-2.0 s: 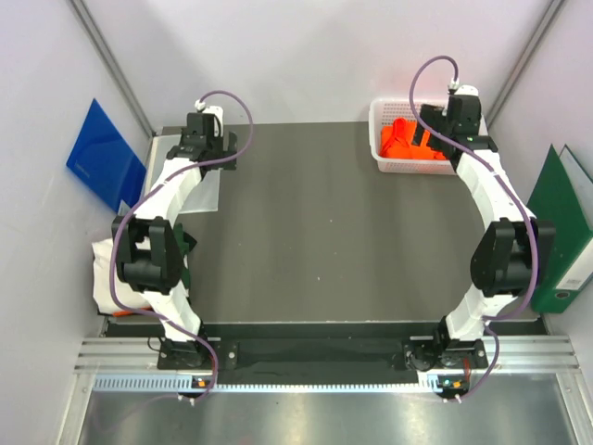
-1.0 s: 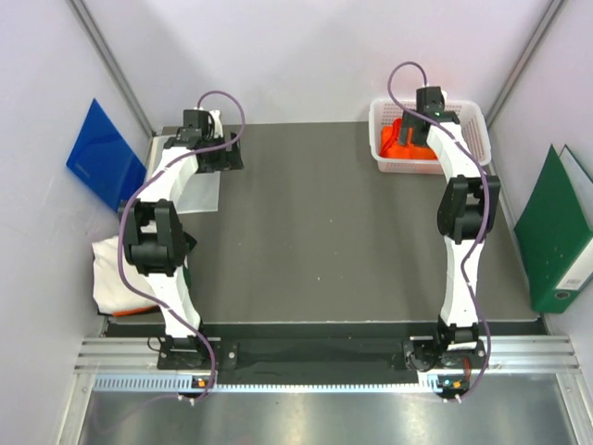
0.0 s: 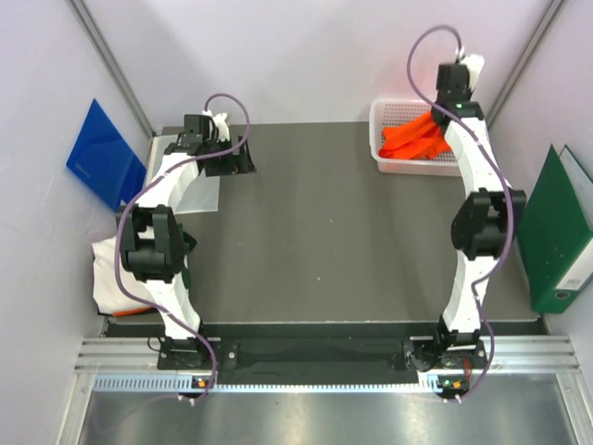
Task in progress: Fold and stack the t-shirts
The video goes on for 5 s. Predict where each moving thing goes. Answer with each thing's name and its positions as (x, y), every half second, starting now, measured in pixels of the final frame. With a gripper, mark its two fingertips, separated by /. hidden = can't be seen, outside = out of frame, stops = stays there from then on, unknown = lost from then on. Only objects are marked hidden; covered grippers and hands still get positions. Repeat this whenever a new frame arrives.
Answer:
orange t-shirt: (420, 138) (378, 139) (337, 177) (314, 211) stops
white plastic basket: (430, 136) (430, 136) (430, 136) (430, 136) (430, 136) (430, 136) (455, 134) (459, 136) stops
robot's left gripper: (230, 173)/(255, 170) (229, 172)/(254, 169) (231, 176)/(256, 172) (231, 177)/(256, 173) (231, 178)/(256, 174) (231, 179)/(256, 175) (231, 179)/(256, 175) (233, 179)/(258, 175) (253, 185)/(276, 178) (293, 208)/(318, 219) (291, 220)/(310, 232)
robot's right gripper: (451, 111)/(451, 111) (384, 68)/(384, 68) (336, 107)/(336, 107) (295, 238)/(318, 219) (343, 139)/(343, 139) (352, 153)/(352, 153) (392, 164)/(392, 164) (390, 151)/(399, 151) (358, 171)/(383, 172) (349, 207)/(372, 211) (342, 215)/(364, 220)

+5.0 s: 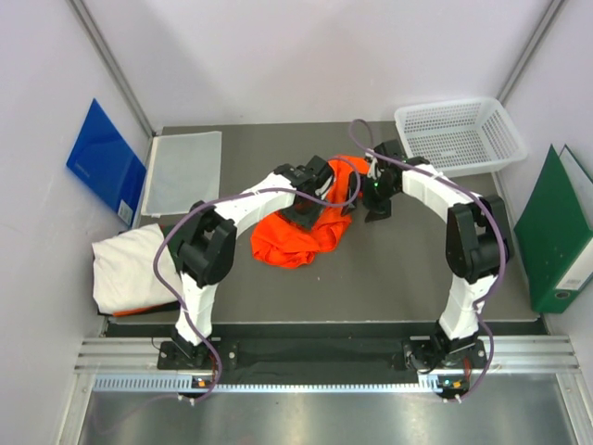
orange t-shirt: (313, 212) (312, 212) (297, 208) (271, 211) (271, 212) (271, 212) (270, 212) (267, 210) (264, 206) stops
robot's left gripper: (293, 223)/(304, 230) (286, 212)/(286, 212) (229, 194)/(229, 194) (178, 191)/(198, 187) (221, 206)/(251, 200) (246, 238)/(266, 231) (261, 230)/(261, 230) (252, 168)/(252, 168) (242, 154)/(242, 154) (247, 132)/(247, 132) (249, 133)/(249, 133)
robot's right gripper: (342, 215)/(364, 221) (349, 224)/(371, 229) (346, 221)/(367, 227) (340, 206)/(360, 212) (339, 211)/(359, 217) (339, 213)/(359, 219) (339, 213)/(359, 220) (338, 204)/(358, 211) (317, 176)/(330, 187) (279, 168)/(288, 184) (269, 175)/(274, 195)

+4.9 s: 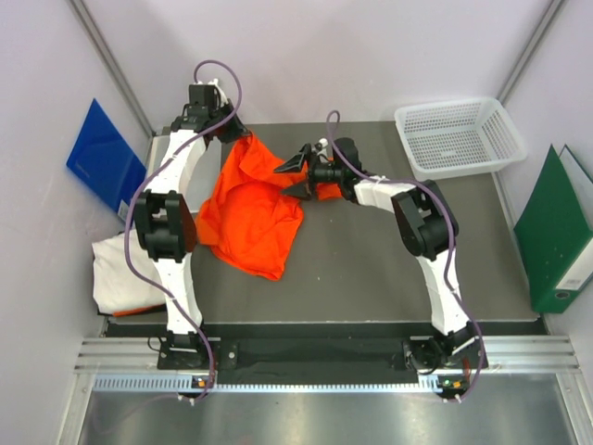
orange t-shirt: (263, 203) (263, 203) (265, 208) (265, 209) (265, 209) (265, 209) (265, 209) (265, 209) (265, 209) (275, 207) (305, 208)
robot's left gripper: (249, 133)/(249, 133) (251, 134)/(251, 134) (263, 153)/(263, 153) (260, 145)/(275, 137) (227, 162)/(251, 148) (213, 181)/(237, 166) (216, 186)/(239, 171) (216, 188)/(240, 173) (216, 188)/(240, 174) (227, 207)/(252, 195) (225, 216)/(252, 207)
robot's right gripper: (273, 172)/(278, 192) (267, 177)/(271, 196) (290, 152)/(290, 153) (288, 171)/(316, 168) (294, 186)/(320, 172) (289, 193)/(313, 178) (278, 200)/(299, 185) (282, 191)/(290, 187) (291, 189)/(291, 189) (312, 140)/(312, 140) (395, 158)/(395, 158)

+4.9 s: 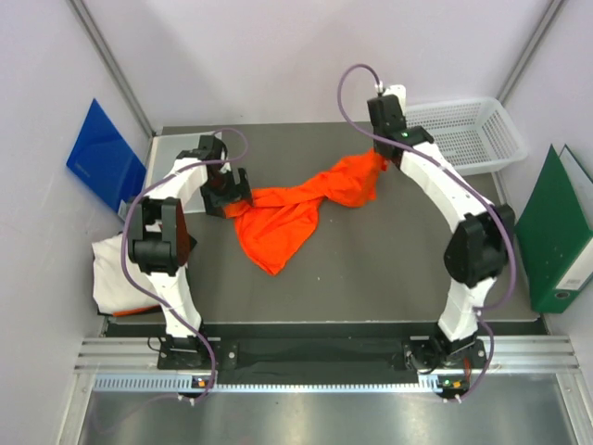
robot's left gripper: (227, 216)/(253, 206) (228, 208)/(254, 198) (228, 199)/(254, 190) (229, 212)/(255, 204) (229, 213)/(255, 205) (227, 213)/(253, 205) (225, 214)/(252, 207) stops
robot's right gripper: (390, 143)/(390, 143) (394, 165)/(394, 165) (383, 127)/(390, 127) (381, 147)/(409, 152) (366, 183)/(378, 195) (359, 185)/(366, 196) (353, 179)/(359, 186) (360, 189)/(366, 197) (360, 192)/(366, 199) (357, 183)/(364, 190) (356, 168)/(358, 170)

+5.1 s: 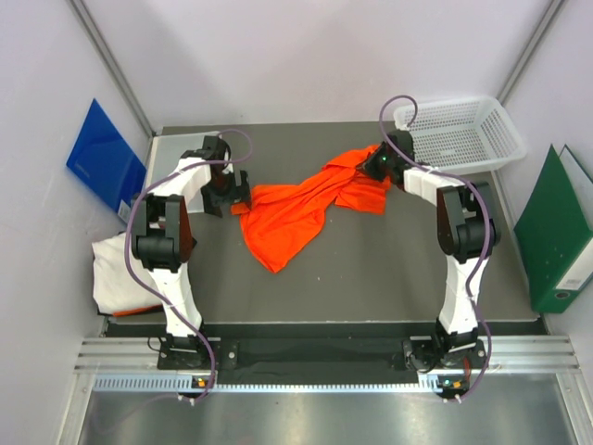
robot's left gripper: (223, 216)/(250, 209) (223, 215)/(250, 209) (223, 217)/(250, 210) (223, 218)/(250, 212) (223, 218)/(251, 212) (223, 218)/(251, 212) (223, 218)/(251, 212) (223, 218)/(250, 211) (222, 218)/(249, 211) (234, 212)/(259, 202) (246, 209)/(246, 209)
robot's right gripper: (357, 168)/(357, 168) (360, 168)/(360, 168) (365, 166)/(365, 166) (364, 208)/(384, 219) (372, 190)/(392, 202) (380, 193)/(394, 204) (378, 186)/(390, 196) (375, 190)/(384, 198) (380, 178)/(380, 178) (386, 165)/(386, 165) (388, 165)/(388, 165)

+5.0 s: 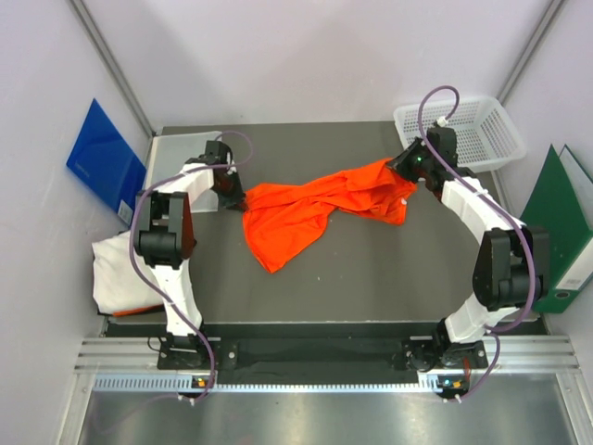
orange t-shirt: (321, 208) (313, 192) (312, 159) (313, 189) (308, 217) (308, 212) (308, 210) (308, 223) (308, 230) stops
robot's left gripper: (246, 209)/(248, 208) (239, 171)/(239, 171) (197, 110)/(197, 110) (125, 130)/(125, 130) (199, 121)/(199, 121) (239, 164)/(239, 164) (232, 145)/(232, 145) (227, 177)/(227, 177) (209, 202)/(236, 193) (207, 196)/(234, 187) (224, 182)/(249, 172)
robot's right gripper: (388, 165)/(388, 165) (388, 161)/(388, 161) (420, 116)/(420, 116) (517, 155)/(517, 155) (424, 125)/(424, 125) (374, 148)/(374, 148) (384, 141)/(384, 141) (385, 178)/(385, 178) (394, 222)/(394, 222) (390, 237)/(417, 251) (390, 214)/(414, 228)

